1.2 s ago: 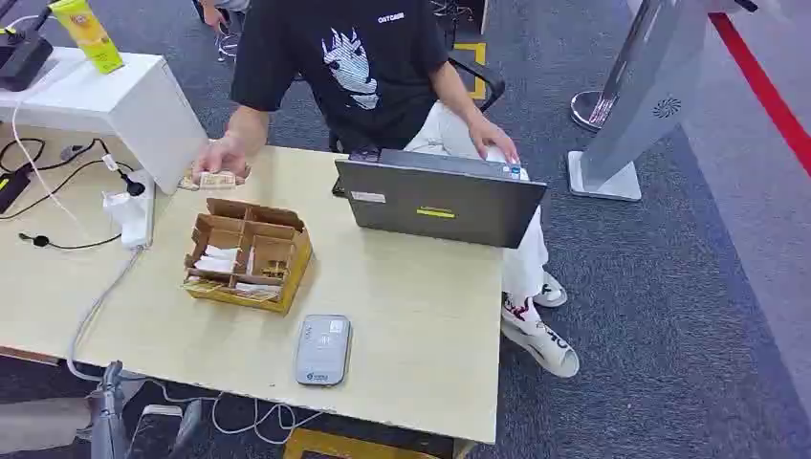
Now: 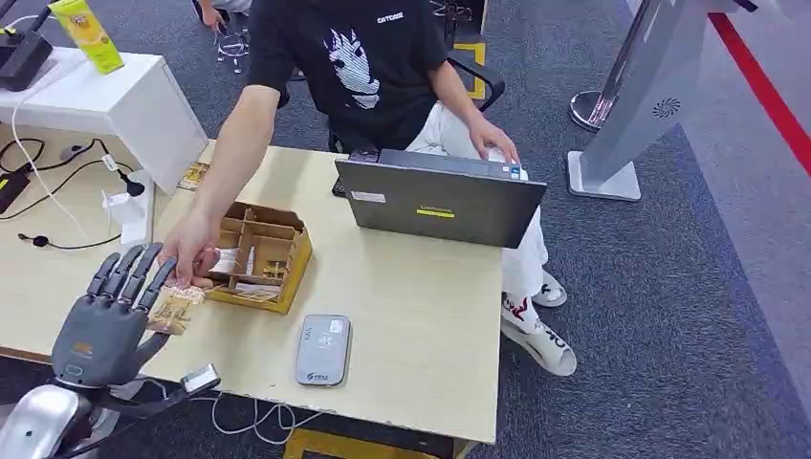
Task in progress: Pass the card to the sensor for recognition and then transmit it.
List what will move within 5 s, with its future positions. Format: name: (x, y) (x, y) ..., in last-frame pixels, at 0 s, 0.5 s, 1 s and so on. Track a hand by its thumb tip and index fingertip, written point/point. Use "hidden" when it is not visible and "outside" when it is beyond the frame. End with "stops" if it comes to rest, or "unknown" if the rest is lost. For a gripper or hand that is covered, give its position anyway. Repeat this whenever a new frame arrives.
small yellow printed card: (175, 308) (183, 293) (191, 277) (218, 278) (305, 333) (319, 347) (299, 305) (271, 271) (284, 212) (307, 158) (340, 150)
grey robot hand: (167, 332)/(174, 259) (182, 310)/(184, 257) (197, 288)/(194, 256) (230, 282)/(225, 267) (314, 336)/(317, 319) (323, 353)/(326, 335) (298, 312)/(299, 294) (271, 278)/(267, 260) (255, 286)/(248, 244) (247, 303)/(241, 239) (261, 330)/(264, 264)
human hand on the left: (209, 282)/(182, 284) (257, 233)/(246, 232) (305, 185)/(309, 180) (344, 148)/(359, 143) (345, 164)/(353, 170) (342, 185)/(351, 207) (340, 179)/(346, 201) (306, 235)/(238, 240) (304, 200)/(253, 212) (316, 151)/(302, 173) (338, 139)/(346, 160)

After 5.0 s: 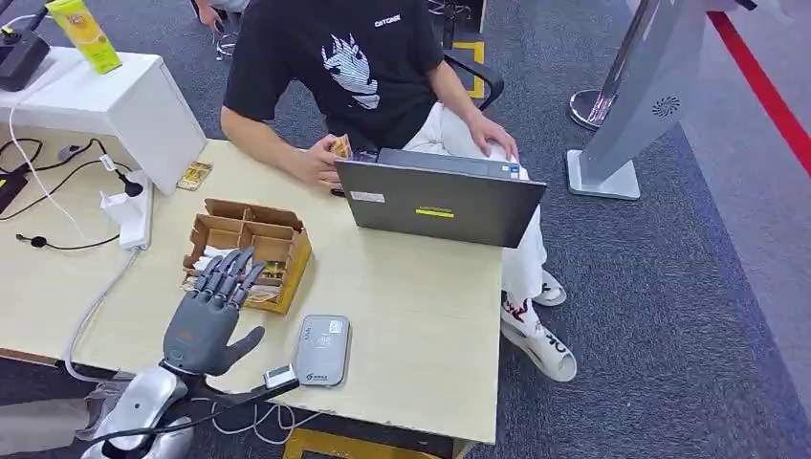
small yellow printed card: (340, 150) (337, 157) (338, 156) (342, 156) (342, 160) (322, 172) (327, 168) (333, 163) (337, 160) (327, 201) (324, 212)
small yellow printed card: (203, 287) (203, 287) hidden hidden hidden (203, 287) (223, 287) (243, 287) (258, 288) (266, 266) (268, 214)
grey robot hand: (261, 330)/(264, 264) (243, 344)/(261, 288) (232, 321)/(248, 261) (228, 318)/(245, 257) (234, 304)/(250, 245) (266, 307)/(270, 240) (262, 303)/(265, 252) (258, 300)/(261, 264) (253, 296)/(257, 276) (261, 270)/(261, 255) (259, 222)/(258, 208)
human hand on the left: (338, 139)/(346, 160) (335, 150)/(345, 179) (335, 148)/(342, 176) (338, 148)/(343, 176) (338, 152)/(345, 181) (324, 162)/(331, 191) (328, 159)/(334, 187) (331, 155)/(338, 183) (333, 153)/(341, 181) (329, 180)/(323, 210) (285, 197)/(278, 218)

